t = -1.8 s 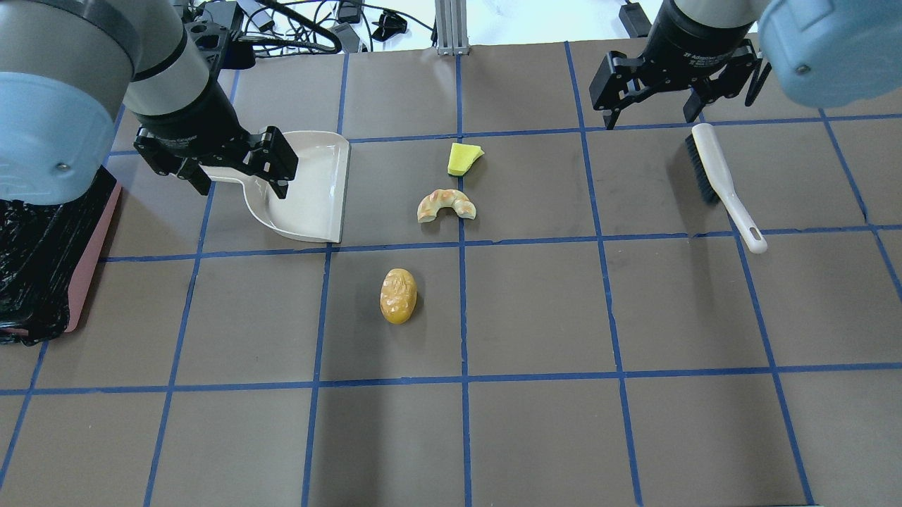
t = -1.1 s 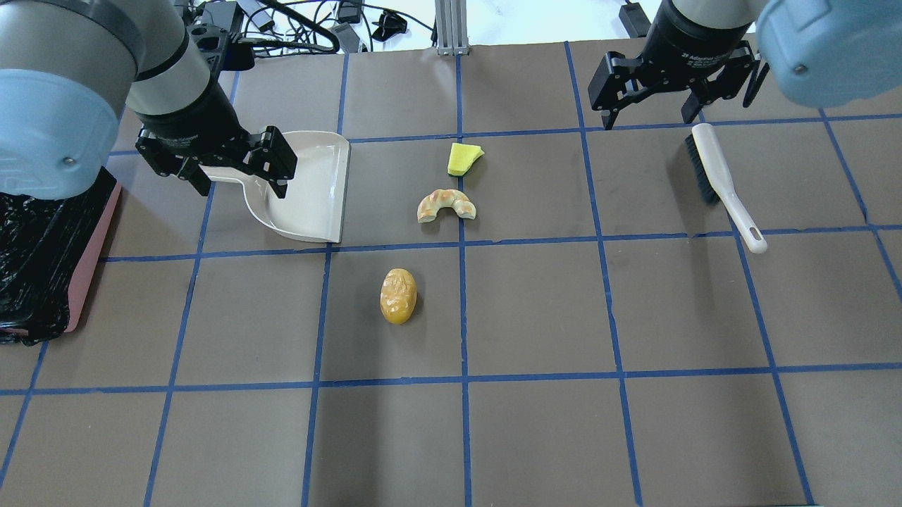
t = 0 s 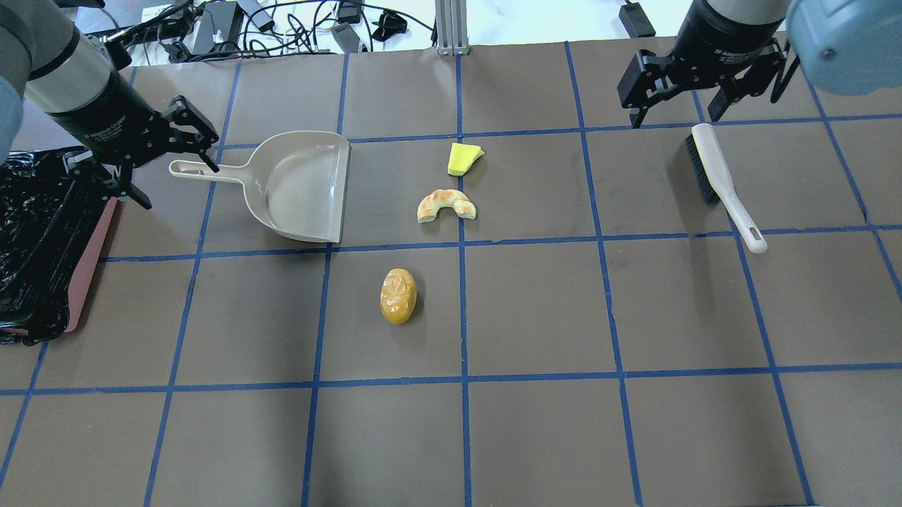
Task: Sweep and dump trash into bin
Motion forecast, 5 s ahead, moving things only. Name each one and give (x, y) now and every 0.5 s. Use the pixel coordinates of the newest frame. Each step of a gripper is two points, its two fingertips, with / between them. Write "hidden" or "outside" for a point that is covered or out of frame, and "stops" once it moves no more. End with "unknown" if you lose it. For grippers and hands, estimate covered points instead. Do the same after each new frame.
beige dustpan: (286, 184) (286, 184) (286, 184) (286, 184) (286, 184) (286, 184) (286, 185) (288, 185) (289, 184) (291, 170) (302, 154)
robot's left gripper: (156, 204)/(217, 171) (150, 193)/(204, 156) (171, 192)/(205, 146) (181, 185)/(197, 140) (186, 189)/(197, 149) (192, 193)/(203, 156) (195, 189)/(205, 153) (197, 190)/(206, 162) (203, 184)/(207, 170) (203, 172)/(206, 158) (213, 158)/(215, 143)
robot's right gripper: (635, 122)/(707, 117) (673, 134)/(743, 127) (696, 158)/(763, 151) (703, 167)/(767, 160) (706, 194)/(766, 188) (732, 201)/(785, 192) (726, 215)/(779, 210) (720, 227)/(772, 224) (729, 240)/(777, 237) (731, 248)/(767, 247) (725, 243)/(759, 243)

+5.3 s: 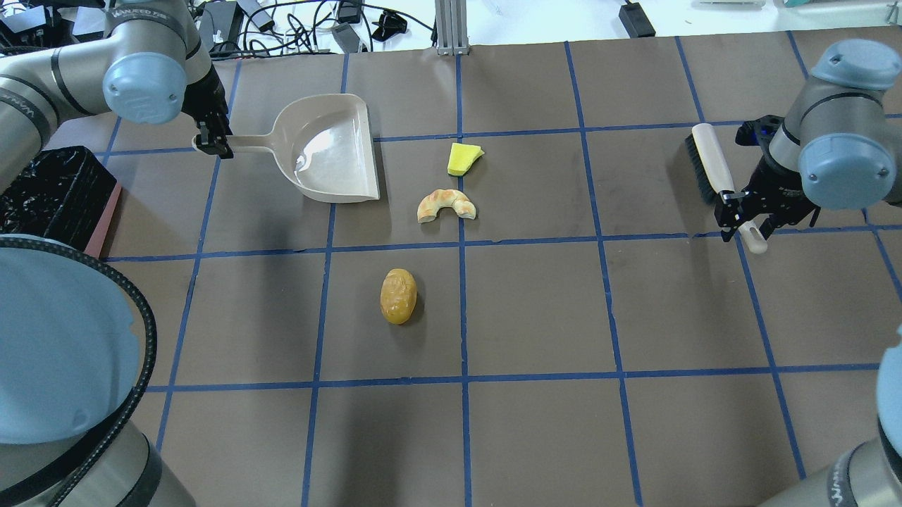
beige dustpan: (316, 148) (329, 151) (338, 160) (344, 177) (350, 184) (357, 184) (364, 183) (369, 183) (374, 181) (384, 176) (407, 171)
white hand brush with black bristles: (722, 183) (722, 183) (722, 183) (720, 183) (711, 176) (665, 159) (574, 156) (504, 177) (473, 201) (440, 221) (424, 215)
yellow sponge piece: (464, 158) (464, 158) (464, 158) (464, 158) (464, 158) (464, 158) (464, 158) (460, 159) (447, 164) (419, 163) hidden
croissant: (447, 206) (447, 206) (447, 206) (447, 206) (447, 206) (447, 206) (448, 205) (449, 204) (443, 203) (411, 205) (404, 195)
robot's left gripper: (227, 158)/(227, 143) (239, 156)/(240, 141) (251, 161)/(252, 146) (258, 176)/(260, 162) (265, 180)/(267, 166) (271, 183)/(273, 169) (281, 183)/(283, 169) (284, 184)/(286, 169) (289, 180)/(290, 165) (301, 177)/(302, 162) (324, 175)/(326, 160)
robot's right gripper: (725, 238)/(759, 238) (727, 235)/(757, 234) (725, 231)/(750, 230) (726, 230)/(744, 229) (726, 225)/(741, 225) (670, 207)/(685, 206) (576, 196)/(591, 195) (500, 215)/(514, 216) (466, 242)/(480, 243) (429, 259)/(443, 262) (409, 255)/(423, 258)

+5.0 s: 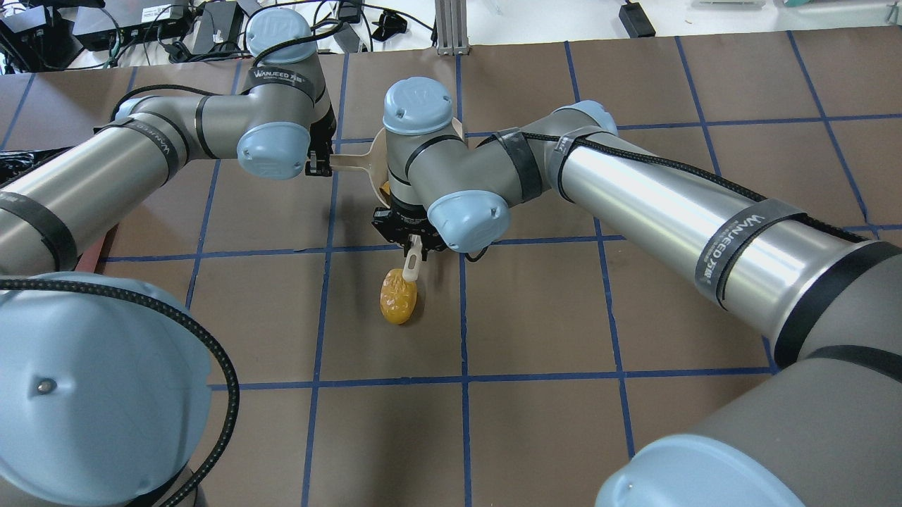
beige dustpan: (409, 170) (419, 169) (418, 167) (391, 169) (347, 186) (298, 223) (293, 261) (306, 276) (320, 278) (340, 278) (364, 273)
white hand brush with black bristles: (423, 214) (447, 191) (467, 177) (475, 187) (475, 222) (471, 255) (464, 274) (457, 295) (433, 322) (402, 329) (386, 308)
yellow sponge piece: hidden hidden (420, 153) (395, 157) (350, 173) (301, 207) (298, 244) (311, 260) (317, 262) hidden hidden
croissant: (403, 194) (416, 192) (418, 190) (392, 194) (344, 213) (291, 249) (288, 287) (304, 303) (318, 305) (328, 307) hidden
robot's left gripper: (326, 175)/(327, 160) (341, 177)/(342, 162) (336, 171)/(338, 156) (310, 177)/(312, 162) (250, 184)/(254, 168) (188, 211)/(195, 195) (193, 259)/(199, 241) (210, 274)/(215, 257) (225, 278)/(229, 261) (246, 280)/(250, 262) (272, 273)/(276, 256)
robot's right gripper: (410, 254)/(424, 257) (431, 235)/(446, 238) (464, 225)/(480, 227) (471, 237)/(488, 238) (472, 269)/(490, 270) (468, 302)/(485, 303) (450, 322)/(467, 324) (444, 348)/(461, 350) (420, 379)/(436, 382) (385, 378)/(401, 381) (364, 364)/(381, 366)

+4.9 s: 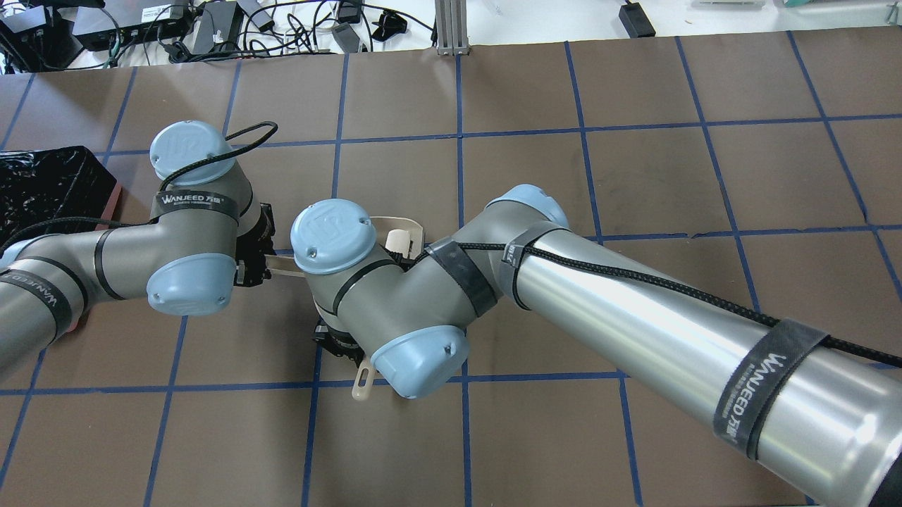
beige dustpan: (358, 276) (387, 263) (401, 254) (395, 238) (358, 215) (290, 194) (219, 180) (141, 166) (57, 151) (15, 159) (3, 171)
white hand brush with black bristles: (382, 311) (403, 297) (440, 270) (480, 245) (534, 215) (608, 175) (657, 151) (687, 141) (700, 148) (714, 167) (720, 181)
yellow sponge piece: hidden hidden hidden (388, 221) (352, 199) (284, 178) (214, 164) (137, 151) (58, 137) hidden hidden
croissant: hidden hidden hidden (389, 266) (357, 245) (289, 226) (219, 213) (141, 200) (54, 185) (10, 190) hidden
yellow-brown potato: hidden hidden hidden hidden (382, 205) (312, 184) (241, 170) (164, 156) (77, 141) (25, 149) hidden
robot's left gripper: (266, 276)/(270, 259) (296, 258)/(300, 241) (312, 254)/(318, 238) (309, 240)/(313, 223) (273, 219)/(277, 202) (199, 200)/(203, 183) (130, 195)/(135, 177) (46, 181)/(52, 163) outside outside outside
robot's right gripper: (365, 364)/(381, 367) (386, 354)/(403, 356) (428, 328)/(445, 329) (472, 304)/(490, 304) (530, 268)/(548, 267) (614, 225)/(632, 225) (663, 190)/(680, 188) (698, 186)/(714, 185) (709, 189)/(724, 187) (719, 213)/(734, 211) (734, 229)/(750, 228)

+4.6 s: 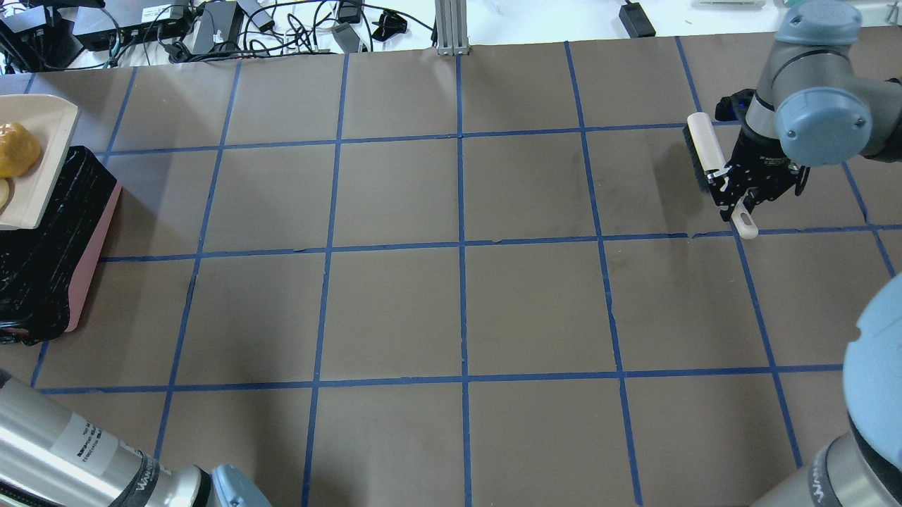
beige dustpan: (6, 161) (2, 175) (0, 183) (0, 187) (0, 189) (0, 181) (0, 176) hidden hidden (0, 159) (8, 185)
white hand brush with black bristles: (717, 172) (720, 184) (721, 188) (721, 186) (720, 185) (723, 189) stops
croissant: (0, 192) hidden hidden hidden (11, 249) hidden hidden hidden hidden hidden hidden
yellow-brown potato: (13, 151) hidden hidden hidden (55, 210) stops
robot's right gripper: (725, 218)/(741, 217) (733, 232)/(749, 231) (731, 237)/(747, 236) (733, 236)/(748, 234) (726, 230)/(751, 227) (722, 231)/(755, 228) (719, 208)/(767, 204) (729, 167)/(790, 161) (728, 131)/(797, 124) (678, 125)/(750, 115) (647, 131)/(719, 125)

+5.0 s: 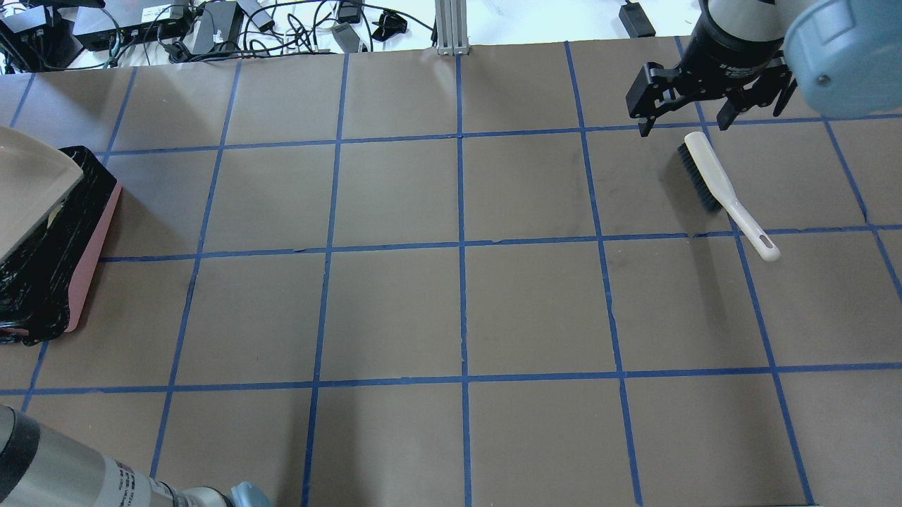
beige dustpan: (8, 187) (61, 185) (131, 166) (203, 145) (248, 151) (272, 159) (279, 169) (284, 180) (286, 186) stops
robot's left gripper: outside outside (30, 143)/(37, 127) (104, 140)/(110, 125) (164, 140)/(169, 126) (184, 152)/(188, 138) (192, 160)/(196, 146) (200, 173)/(204, 159) (200, 180)/(204, 166) (196, 182)/(202, 160) (184, 176)/(193, 140)
robot's right gripper: (644, 131)/(716, 125) (628, 134)/(700, 129) (629, 136)/(700, 131) (628, 144)/(700, 140) (629, 150)/(701, 147) stops

